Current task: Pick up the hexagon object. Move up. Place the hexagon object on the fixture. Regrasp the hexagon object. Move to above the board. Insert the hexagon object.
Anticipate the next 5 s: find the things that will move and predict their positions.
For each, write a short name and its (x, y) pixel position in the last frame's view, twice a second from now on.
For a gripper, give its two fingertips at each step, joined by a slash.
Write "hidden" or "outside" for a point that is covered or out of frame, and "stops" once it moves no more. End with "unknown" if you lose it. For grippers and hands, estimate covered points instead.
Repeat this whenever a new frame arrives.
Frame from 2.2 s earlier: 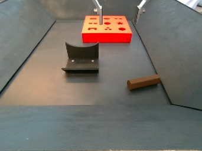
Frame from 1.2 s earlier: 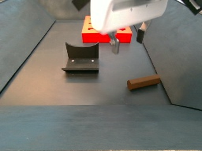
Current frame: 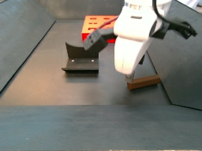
brown hexagonal peg: (144, 82) (148, 85) (151, 88) (151, 87) (151, 85) (153, 80) (157, 70) (162, 58) (160, 42) (145, 23) (130, 6)
gripper: (129, 80)/(138, 64) (132, 91)/(139, 75) (135, 89)/(138, 82) (135, 89)/(138, 82) (135, 86)/(139, 79) (135, 80)/(139, 74) (138, 71)/(141, 64) (140, 60)/(144, 53) (146, 44)/(149, 38) (129, 21)/(137, 17) (113, 4)/(124, 3)

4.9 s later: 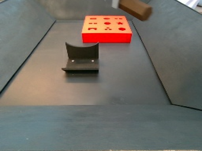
brown hexagonal peg: (134, 7) (116, 2) (102, 9) (91, 19) (82, 22) (82, 38) (82, 49) (82, 54) stops
gripper: (115, 6)/(126, 5) outside (94, 6)/(107, 7) (84, 14)/(96, 14) (76, 13)/(88, 14) (76, 28)/(87, 28) (76, 44)/(86, 44) (76, 44)/(86, 44) (67, 37)/(91, 37) (64, 19)/(90, 19) (65, 4)/(91, 3)

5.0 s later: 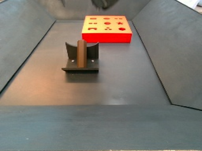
brown hexagonal peg: (82, 54) (82, 54) (82, 54) (82, 54) (82, 54) (82, 54) (82, 54) (82, 54) (82, 54) (83, 54) (84, 47)
gripper: (65, 4)/(91, 3) (66, 5)/(92, 3) (66, 6)/(92, 4) (66, 6)/(93, 4) (66, 5)/(94, 4) (65, 4)/(94, 2) (68, 17)/(95, 15) (71, 35)/(96, 33) (72, 49)/(95, 47) (72, 51)/(94, 50) (79, 46)/(89, 45)

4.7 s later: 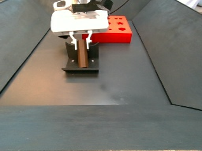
brown hexagonal peg: (83, 54) (85, 43) (88, 25) (91, 8) (94, 0) hidden hidden hidden hidden (121, 0) (122, 4)
gripper: (76, 51)/(90, 50) (80, 39)/(91, 39) (82, 22)/(95, 21) outside outside outside outside outside outside outside outside

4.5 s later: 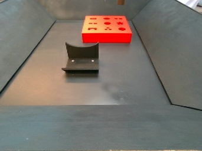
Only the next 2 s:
brown hexagonal peg: (121, 0) (122, 4) (122, 11) (123, 18) (123, 22)
gripper: outside outside (119, 7)/(127, 8) (118, 14)/(126, 15) (119, 17)/(126, 19)

